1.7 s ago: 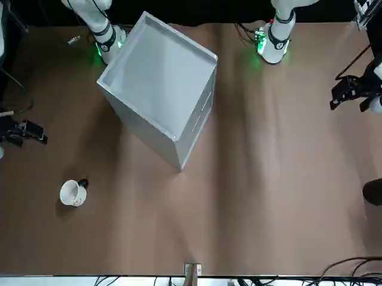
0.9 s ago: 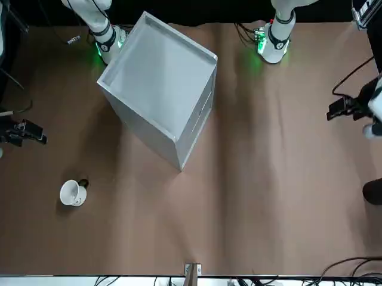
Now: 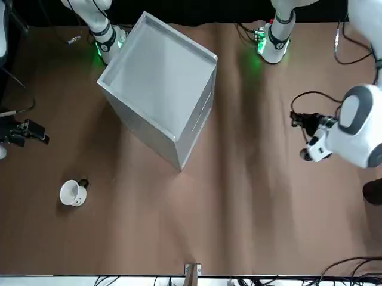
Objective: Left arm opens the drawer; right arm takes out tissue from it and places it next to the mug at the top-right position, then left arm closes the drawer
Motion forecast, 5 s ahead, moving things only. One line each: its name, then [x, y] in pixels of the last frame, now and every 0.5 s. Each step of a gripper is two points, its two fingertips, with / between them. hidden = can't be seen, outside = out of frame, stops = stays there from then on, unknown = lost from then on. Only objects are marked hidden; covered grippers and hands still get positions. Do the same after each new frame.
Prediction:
right gripper: [291, 116]/[294, 124] [258, 119]/[258, 130] [232, 119]/[232, 132] [218, 119]/[221, 135] [213, 123]/[217, 140] [208, 125]/[214, 145] [204, 120]/[209, 142] [202, 118]/[206, 139] [201, 118]/[205, 140] stops

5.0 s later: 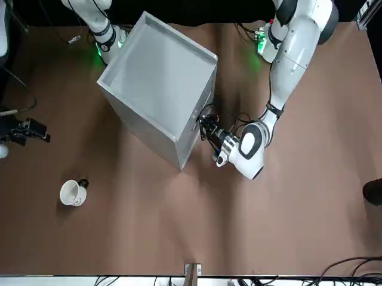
grey-fronted wooden drawer: [171, 100] [171, 100] [171, 100] [171, 100] [172, 101] [184, 109] [195, 116] [203, 121] [210, 126] [215, 130] [215, 130]
green and yellow tissue pack: hidden hidden hidden hidden hidden hidden [196, 127] [203, 132] [210, 137] [215, 141] [215, 141]
left gripper: [49, 140]/[24, 144] [51, 141]/[27, 146] [54, 141]/[29, 146] [55, 132]/[28, 139] [53, 129]/[27, 136] [51, 128]/[23, 134] [48, 127]/[18, 133] [50, 127]/[20, 133] [51, 127]/[22, 133] [66, 125]/[38, 129] [109, 121]/[84, 117]
right gripper: [199, 119]/[202, 139] [199, 119]/[202, 139] [199, 119]/[202, 138] [199, 119]/[202, 138] [201, 121]/[204, 139] [212, 127]/[215, 144] [223, 133]/[226, 149] [232, 139]/[237, 156] [242, 144]/[248, 162] [257, 151]/[265, 170] [285, 157]/[296, 174]

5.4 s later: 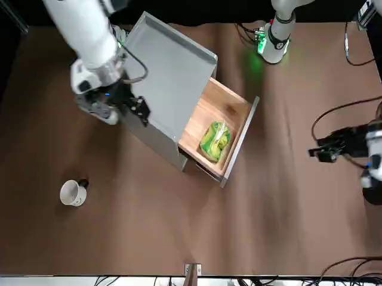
green and yellow tissue pack: [215, 141] [215, 141] [215, 141] [215, 141] [215, 141] [215, 141] [215, 141] [215, 141] [214, 140] [212, 135] [204, 131]
left gripper: [146, 125]/[124, 114] [186, 137]/[169, 122] [210, 141]/[194, 125] [220, 141]/[203, 127] [224, 142]/[207, 129] [225, 144]/[208, 132] [223, 143]/[210, 134] [221, 142]/[212, 136] [219, 140]/[213, 136] [214, 136]/[210, 133] [205, 132]/[200, 129]
right gripper: [310, 153]/[321, 160] [332, 140]/[340, 141] [334, 126]/[353, 124] [325, 121]/[352, 120] [316, 121]/[344, 122] [316, 118]/[344, 121] [314, 117]/[342, 120] [312, 118]/[340, 121] [311, 119]/[339, 122] [309, 112]/[334, 114] [309, 100]/[324, 100]

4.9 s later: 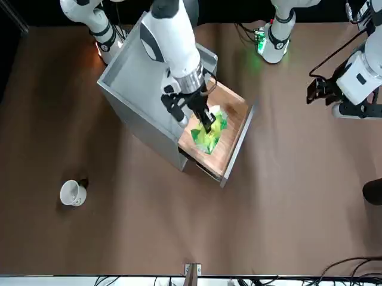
grey-fronted wooden drawer: [215, 130] [215, 130] [215, 130] [215, 130] [214, 129] [206, 124] [188, 111] [175, 103] [171, 100] stops
green and yellow tissue pack: [209, 130] [189, 135] [133, 152] [97, 164] [94, 182] [97, 196] [101, 198] [103, 195] stops
left gripper: [209, 131]/[205, 128] [188, 136]/[184, 133] [131, 154]/[124, 155] [98, 166]/[94, 170] [96, 182]/[94, 185] [100, 194]/[99, 199] [104, 197]/[104, 201] [107, 196]/[107, 200] [109, 199]/[107, 203] [77, 173]/[67, 176] [43, 143]/[22, 145]
right gripper: [308, 102]/[328, 104] [311, 97]/[315, 93] [300, 111]/[304, 116] [275, 131]/[285, 150] [254, 142]/[265, 164] [235, 139]/[245, 160] [212, 133]/[221, 154] [197, 126]/[205, 148] [192, 122]/[199, 144] [193, 124]/[199, 145] [195, 127]/[200, 148]

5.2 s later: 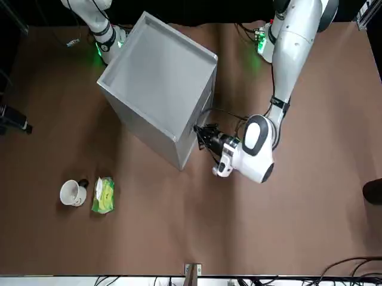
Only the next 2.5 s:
left gripper: [30, 132]/[4, 133] [36, 118]/[9, 121] [38, 115]/[11, 117] [37, 116]/[10, 117] stops
right gripper: [195, 128]/[201, 148] [229, 154]/[235, 171] [271, 164]/[281, 172] [307, 151]/[324, 152] [330, 128]/[357, 127] [322, 124]/[349, 123]

